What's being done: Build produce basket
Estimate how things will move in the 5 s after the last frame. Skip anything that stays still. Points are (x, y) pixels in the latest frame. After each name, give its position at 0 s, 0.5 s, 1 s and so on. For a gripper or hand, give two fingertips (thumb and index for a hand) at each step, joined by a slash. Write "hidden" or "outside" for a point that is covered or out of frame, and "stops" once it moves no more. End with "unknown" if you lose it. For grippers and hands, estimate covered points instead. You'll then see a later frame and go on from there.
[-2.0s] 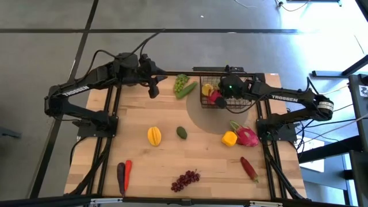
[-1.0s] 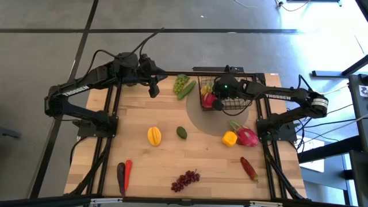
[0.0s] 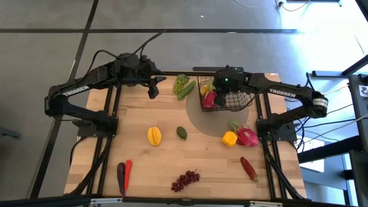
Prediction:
pink dragon fruit: (211, 98) (220, 99) (225, 99) (227, 99) (226, 99) (226, 99) (226, 99) (226, 99) (226, 98) (225, 97) (224, 96)
robot's left gripper: (165, 73)/(166, 77) (160, 78)/(162, 81) (158, 81)/(160, 83) stops
robot's right gripper: (213, 90)/(215, 86) (215, 93)/(217, 89) (222, 96)/(224, 92) (238, 88)/(242, 88) (236, 87)/(240, 88) (236, 91)/(237, 88) (237, 91)/(236, 88) (236, 92)/(235, 89) (238, 94)/(236, 91) (236, 94)/(235, 92) (237, 90)/(237, 90)

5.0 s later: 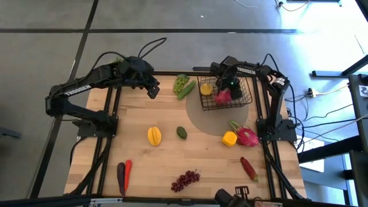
pink dragon fruit: (224, 95) (223, 85) (226, 84) (226, 83) (230, 84) (233, 86) (234, 86) (235, 86) (235, 85) stops
human hand: (255, 205)/(258, 199) (255, 204)/(258, 197) (256, 205)/(260, 199) (258, 206)/(262, 202) (260, 206)/(266, 204) outside outside outside outside outside outside
robot's right gripper: (237, 89)/(237, 89) (236, 78)/(236, 78) (239, 73)/(239, 73) (240, 72)/(240, 72) (244, 75)/(244, 75) (249, 78)/(249, 77) (248, 79)/(249, 76) (248, 78)/(248, 75) (249, 75)/(250, 72) (232, 91)/(234, 89) (232, 105)/(234, 102)

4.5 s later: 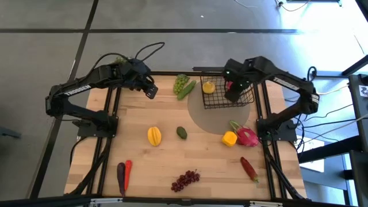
pink dragon fruit: (246, 135) (246, 135) (246, 135) (246, 135) (246, 135) (244, 134) (242, 133) (235, 114) (226, 90) (222, 79) (222, 81)
robot's right gripper: (233, 90)/(235, 87) (232, 104)/(234, 102) (233, 109)/(236, 108) (236, 120)/(238, 119) (237, 125)/(239, 123) (236, 126)/(238, 124) (233, 122)/(234, 122) (227, 103)/(227, 103) (221, 69)/(221, 69) (218, 65)/(218, 65) (221, 69)/(221, 69)

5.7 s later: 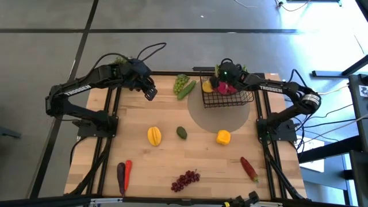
yellow starfruit: (154, 136) (154, 136) (154, 136) (154, 136) (154, 136) (154, 136) (155, 136) (155, 136) (157, 137) (161, 139) (160, 139)
robot's left gripper: (153, 84)/(155, 86) (153, 84)/(155, 86) (153, 84)/(155, 86) (153, 84)/(155, 86) (144, 95)/(147, 96) (142, 111)/(145, 111) (147, 129)/(150, 129) (153, 133)/(156, 132) (158, 136)/(161, 136) stops
robot's right gripper: (220, 71)/(220, 71) (218, 72)/(220, 71) (218, 70)/(222, 68) (220, 59)/(224, 57) (214, 76)/(216, 71) (215, 89)/(215, 84) stops

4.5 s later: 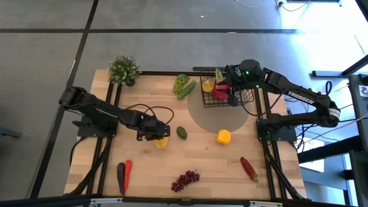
yellow starfruit: (161, 139) (160, 139) (170, 122) (179, 105) (191, 90) (194, 89) (194, 89) (193, 89) (193, 90) (194, 90) (199, 87)
robot's left gripper: (157, 138)/(160, 138) (159, 138)/(159, 138) (165, 130)/(165, 130) (175, 106)/(175, 106) (189, 90)/(189, 90) (189, 90)/(189, 90) (189, 90)/(189, 90) (189, 90)/(189, 90) (188, 90)/(190, 92) (188, 90)/(190, 94) (181, 82)/(183, 87)
robot's right gripper: (216, 90)/(216, 85) (216, 90)/(216, 85) (217, 88)/(217, 83) (217, 90)/(217, 86) (206, 95)/(205, 91) (200, 91)/(200, 87) (199, 89)/(199, 87) (198, 89)/(198, 88) (198, 89)/(198, 89) (199, 91)/(199, 91) (204, 84)/(204, 84)

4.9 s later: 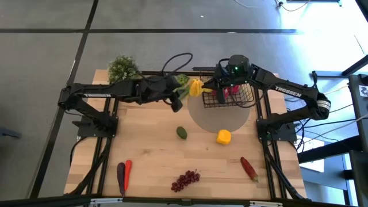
yellow starfruit: (196, 89) (209, 79) (212, 89) (213, 98) (211, 98) stops
robot's left gripper: (182, 84)/(185, 88) (178, 82)/(180, 86) (178, 82)/(180, 86) (178, 81)/(180, 86) (178, 81)/(180, 86) (177, 81)/(180, 85) (172, 82)/(175, 85) (173, 87)/(176, 89) (174, 99)/(174, 103) (172, 111)/(170, 115) (174, 104)/(173, 108)
robot's right gripper: (202, 86)/(202, 86) (214, 78)/(214, 78) (217, 88)/(217, 88) (216, 96)/(216, 96) (215, 98)/(215, 96) (212, 94)/(213, 90) (217, 91)/(217, 87) (231, 113)/(230, 108) (236, 121)/(236, 117) stops

